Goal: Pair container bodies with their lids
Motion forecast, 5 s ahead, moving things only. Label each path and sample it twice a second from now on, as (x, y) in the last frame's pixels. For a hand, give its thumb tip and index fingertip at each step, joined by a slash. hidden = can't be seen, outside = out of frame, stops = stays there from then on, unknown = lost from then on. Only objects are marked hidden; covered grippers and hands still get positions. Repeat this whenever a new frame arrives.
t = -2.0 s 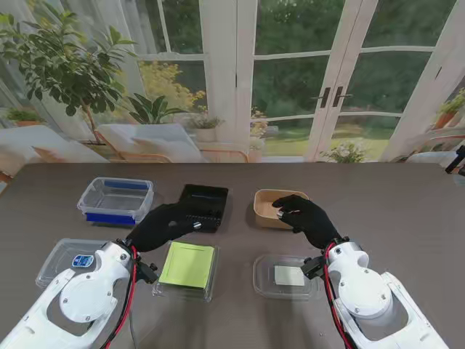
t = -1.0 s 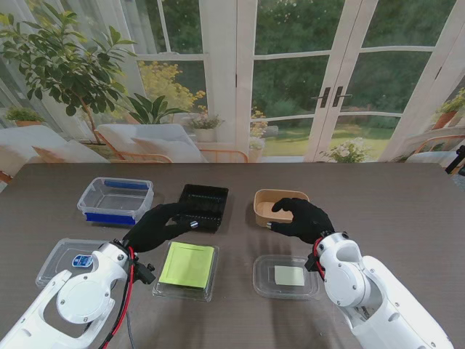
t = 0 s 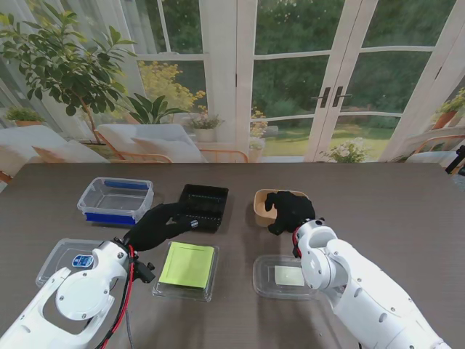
left hand: (196, 224)/(200, 207) (195, 226)/(200, 209) (196, 227)/(200, 211) (198, 228)/(201, 212) (198, 229)/(201, 213) stops
right hand: (270, 228)/(267, 209) (267, 228)/(266, 209) (267, 227)/(265, 209) (268, 226)/(265, 210) (268, 225)/(264, 211) (269, 226)/(265, 212) (269, 228)/(265, 215) (270, 231)/(265, 218) stops

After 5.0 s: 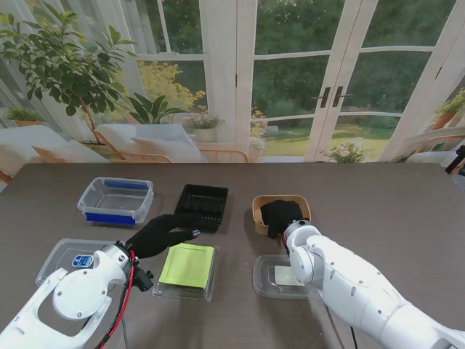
left hand: (198, 233)/(201, 217) (198, 233)/(201, 217) (204, 234)/(206, 219) (212, 235)/(213, 223) (225, 242)/(227, 232) (239, 252)/(242, 245) (242, 255)/(241, 250) (245, 259)/(240, 256) (247, 261)/(243, 260) (250, 262)/(245, 263) (252, 263)/(247, 265)
right hand: (271, 235)/(266, 221) (267, 230)/(266, 214) (275, 232)/(276, 218) (292, 240)/(295, 230) (303, 246)/(308, 240) (312, 252)/(318, 248) (318, 255)/(322, 256) (324, 258)/(326, 263) (319, 261)/(321, 266) (314, 263)/(316, 269) (309, 265)/(311, 270)

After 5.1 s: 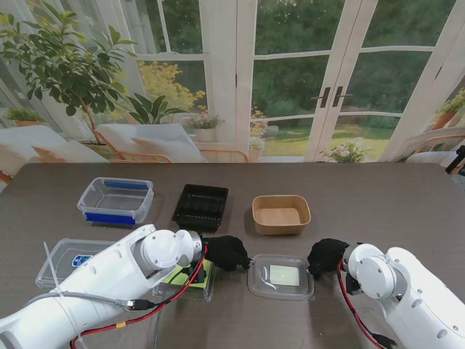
clear lid with white label: (281, 276) (275, 277) (269, 276) (269, 273) (269, 270) (270, 266) stops
left hand: (253, 262)/(247, 265) (247, 262)/(242, 265) (242, 262)/(237, 265) (241, 260)/(236, 262) (241, 257)/(236, 259) (240, 254)/(235, 256) (240, 257)/(235, 259) (242, 258)/(237, 259) stops
right hand: (308, 265)/(310, 270) (302, 266)/(304, 273) (296, 266)/(299, 272) (297, 263)/(301, 269) stops

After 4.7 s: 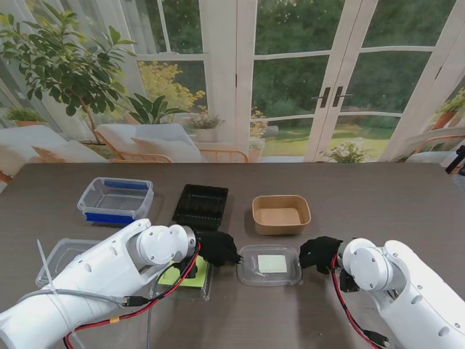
clear lid with white label: (269, 265) (269, 265) (269, 265) (270, 266) (270, 265) (271, 260) (272, 255) (274, 252) (275, 248) stops
left hand: (242, 259)/(237, 260) (244, 259)/(239, 260) (245, 258)/(240, 260) (246, 259)/(240, 260) (245, 257)/(240, 259) (245, 254)/(240, 256) (246, 251)/(241, 252) (246, 248)/(241, 250) (247, 244)/(242, 246) (248, 241)/(243, 243) (249, 240)/(244, 242)
right hand: (300, 260)/(302, 266) (299, 261)/(302, 267) (299, 261)/(302, 267) (300, 262)/(303, 268) (300, 261)/(303, 266) (301, 257)/(304, 261) (302, 252)/(305, 256) (304, 249)/(307, 253) (306, 244)/(309, 248) (306, 242)/(310, 245) (305, 241)/(309, 244)

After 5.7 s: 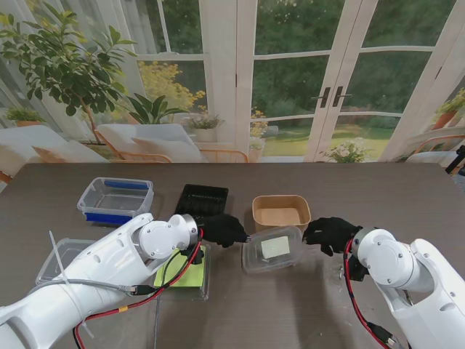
clear lid with white label: (272, 249) (272, 252) (272, 256) (272, 258) (272, 259) (271, 259) (270, 262) (277, 260) (275, 260) (273, 261) (270, 263)
left hand: (250, 238)/(245, 240) (248, 243)/(243, 245) (245, 248)/(240, 250) (245, 251)/(240, 253) (247, 251)/(242, 254) (247, 251)/(242, 254) (248, 252)/(243, 254) (251, 250)/(246, 252) (248, 252)/(243, 254) (246, 253)/(241, 256) (244, 254)/(239, 257)
right hand: (303, 239)/(307, 243) (303, 243)/(307, 246) (303, 247)/(307, 250) (303, 251)/(306, 254) (301, 254)/(304, 257) (300, 255)/(303, 258) (299, 259)/(302, 263) (296, 255)/(298, 257) (306, 249)/(309, 252) (302, 252)/(305, 255) (299, 254)/(303, 257)

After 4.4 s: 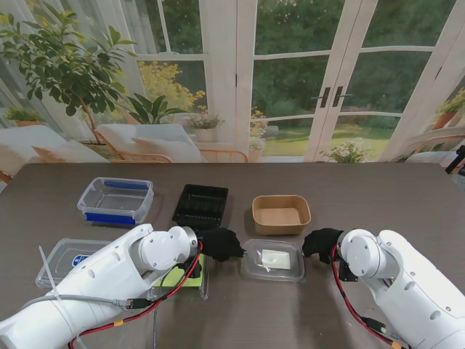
clear lid with white label: (273, 260) (270, 262) (268, 265) (270, 262) (272, 254) (272, 250) (273, 246) stops
left hand: (246, 252)/(241, 255) (244, 254)/(239, 257) (244, 253)/(239, 255) (246, 250)/(240, 252) (247, 244)/(242, 246) (248, 240)/(243, 242) (248, 236)/(243, 238) (249, 233)/(244, 235) (250, 234)/(245, 236) stops
right hand: (302, 252)/(306, 255) (299, 253)/(303, 257) (298, 257)/(302, 262) (301, 253)/(303, 258) (303, 246)/(305, 250) (303, 240)/(305, 244) (303, 236)/(306, 240) (303, 233)/(306, 238) (305, 235)/(307, 239) stops

